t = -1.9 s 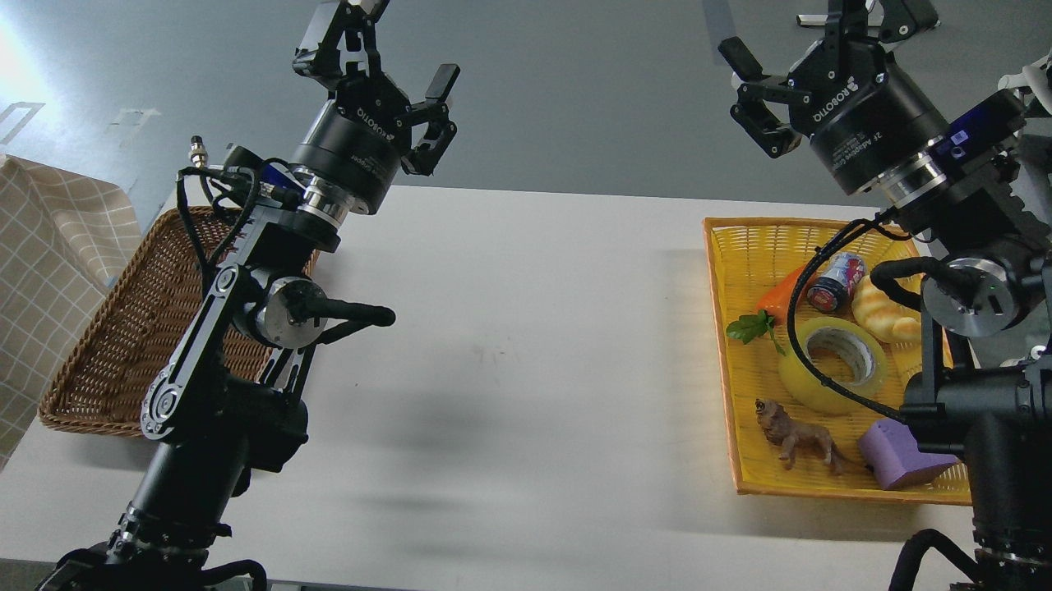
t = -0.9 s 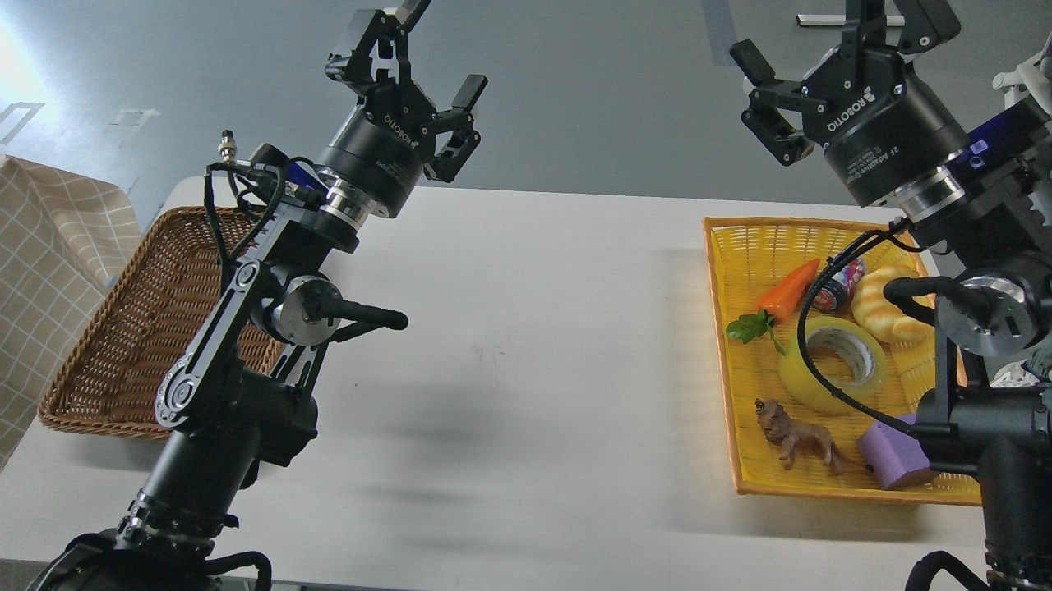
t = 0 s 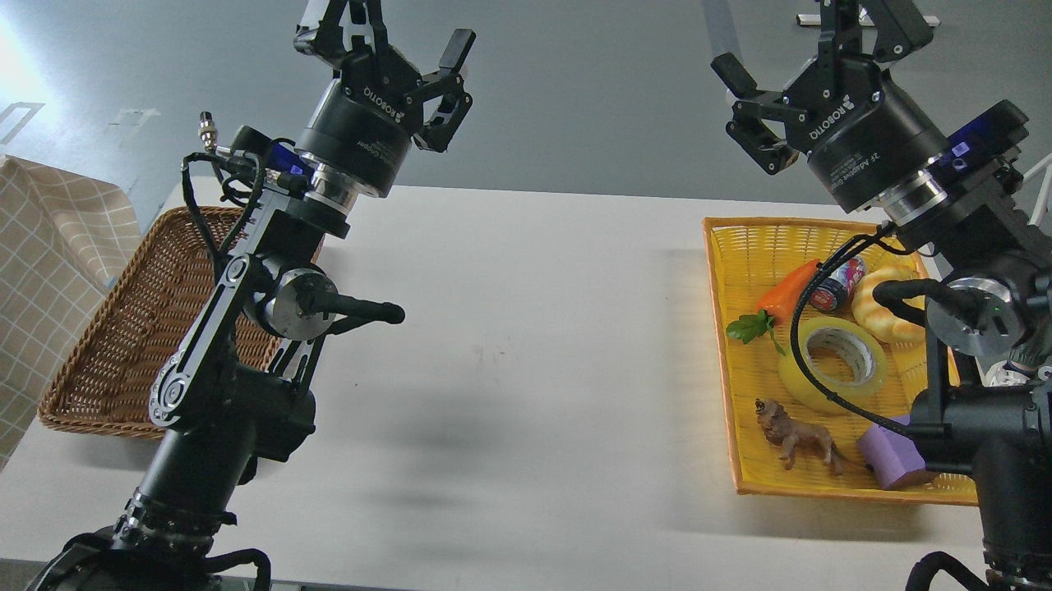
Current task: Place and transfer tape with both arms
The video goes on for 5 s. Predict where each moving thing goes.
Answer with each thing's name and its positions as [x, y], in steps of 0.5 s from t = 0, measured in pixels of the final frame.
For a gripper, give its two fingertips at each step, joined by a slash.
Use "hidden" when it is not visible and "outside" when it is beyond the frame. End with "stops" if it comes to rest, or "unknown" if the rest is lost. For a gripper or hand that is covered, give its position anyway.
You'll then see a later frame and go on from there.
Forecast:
robot's left gripper: outside/[458, 26] outside/[455, 28] outside/[451, 19] outside/[450, 29] outside/[452, 36] outside/[456, 43] outside/[453, 61] outside/[453, 70] outside/[453, 70] [383, 3]/[442, 73] [375, 4]/[435, 74]
robot's right gripper: outside/[722, 52] outside/[722, 49] outside/[720, 47] outside/[720, 49] outside/[769, 63] [885, 47]/[866, 122] [912, 138]/[936, 191] [908, 191]/[940, 238] [923, 198]/[962, 242] [909, 237]/[964, 267] [870, 292]/[927, 301]

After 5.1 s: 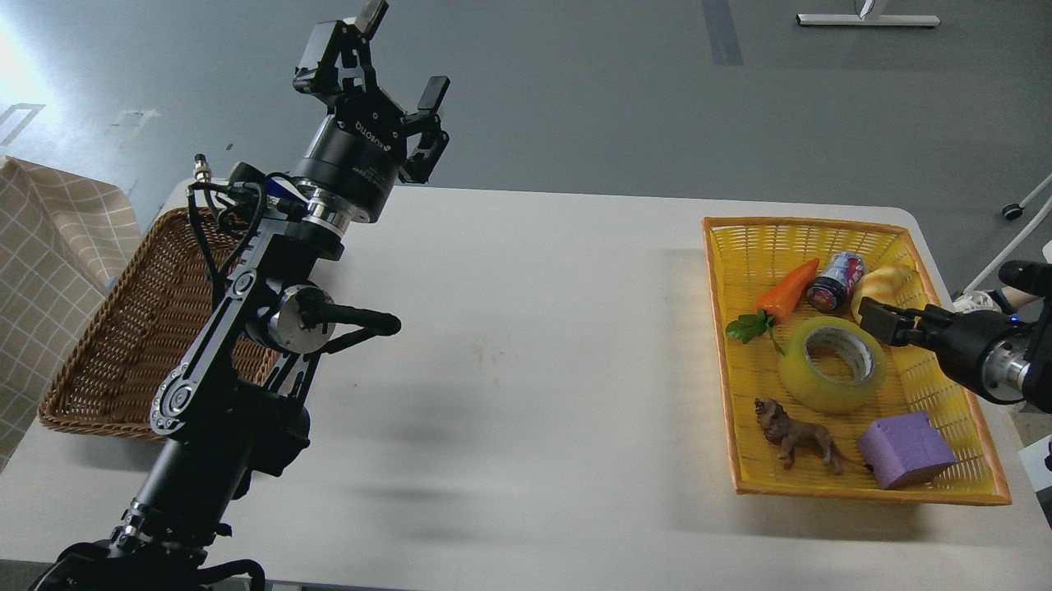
yellow tape roll: [832, 363] [832, 363] [832, 363] [832, 363] [834, 363] [836, 363] [841, 363] [849, 293] [717, 207] [538, 272] [531, 336]
brown toy lion: [799, 435] [799, 435] [799, 435] [799, 435] [805, 437] [814, 441] stops
purple block: [906, 450] [906, 450] [906, 450] [906, 450] [912, 448] [920, 446] [927, 445] [927, 445] [927, 445] [927, 445] hidden
robot's left gripper: [375, 4]/[434, 74] [372, 2]/[432, 72] [372, 4]/[431, 73] [371, 3]/[429, 73] [372, 5]/[431, 75] [373, 8]/[431, 77] [369, 14]/[427, 83] [371, 13]/[429, 82] [367, 9]/[426, 78] [356, 8]/[414, 77] [350, 11]/[409, 80]
robot's right gripper: [859, 306]/[916, 313] [842, 345]/[899, 352] [849, 347]/[901, 353] [849, 346]/[905, 352] [842, 356]/[889, 362] [883, 362]/[883, 362] [873, 360]/[873, 360] [889, 295]/[889, 295] [738, 173]/[738, 173] [560, 261]/[560, 261] [557, 319]/[557, 319]

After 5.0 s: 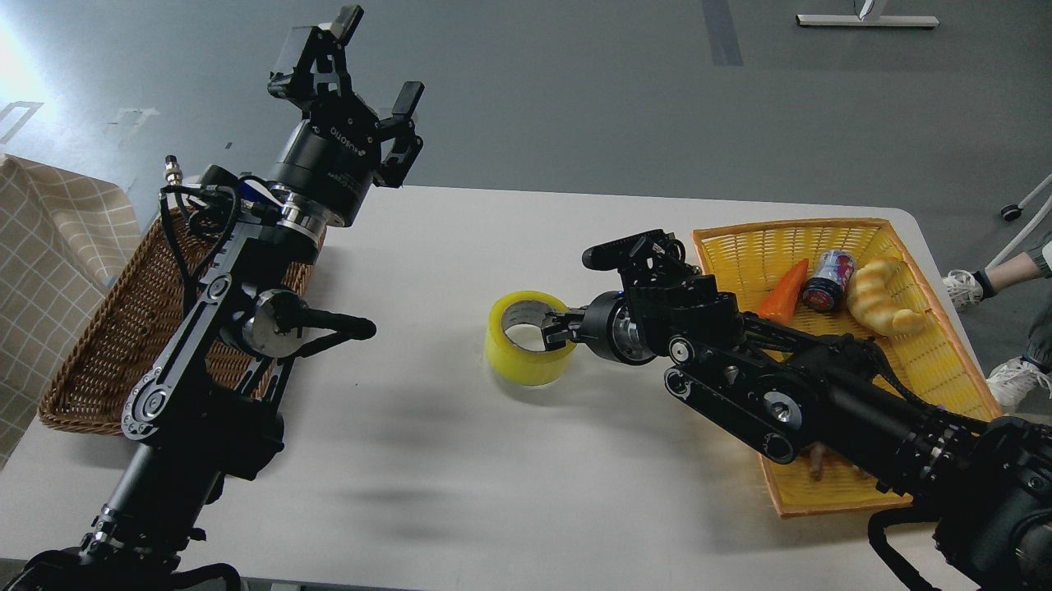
robot's left gripper: [350, 11]/[409, 80] [346, 18]/[404, 85] [338, 16]/[397, 84] [332, 15]/[391, 83] [341, 11]/[399, 80] outside/[418, 57] [521, 94]/[466, 90] [541, 262]/[486, 244] [533, 305]/[481, 284] [539, 327]/[487, 302] [548, 318]/[500, 293]
robot's right gripper: [557, 320]/[557, 320] [558, 332]/[558, 332] [536, 323]/[585, 314] [533, 254]/[592, 255] [626, 84]/[655, 138] outside/[757, 7] outside/[764, 9] outside outside outside outside

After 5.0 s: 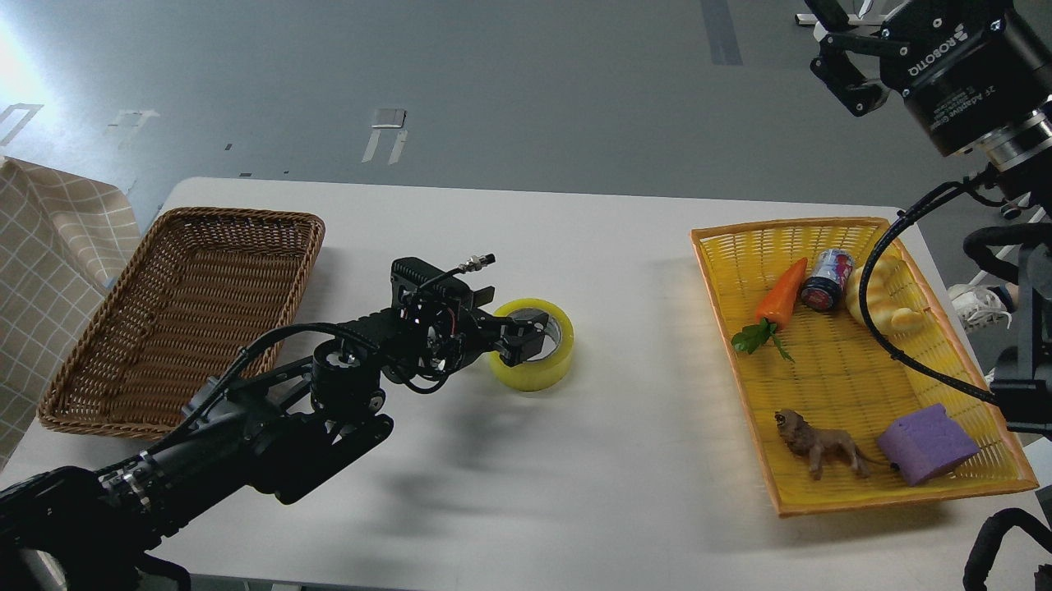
yellow tape roll: [531, 343] [531, 343] [531, 343] [533, 329] [538, 305] [483, 257] [347, 256] [216, 256] [198, 293] stops
robot's left gripper: [545, 317]/[499, 294] [531, 316]/[499, 299] [531, 309]/[503, 295] [522, 313]/[511, 307] [521, 309]/[512, 305] [471, 179]/[462, 176] [269, 123]/[258, 120] [186, 221]/[174, 219] [146, 267]/[115, 264] [168, 282]/[108, 275] [223, 93]/[196, 124]
robot's right gripper: outside outside outside/[824, 0] outside/[831, 2] outside/[832, 8] outside/[829, 7] outside/[822, 5] outside/[818, 13] outside/[817, 22] outside/[818, 19] outside/[807, 18]

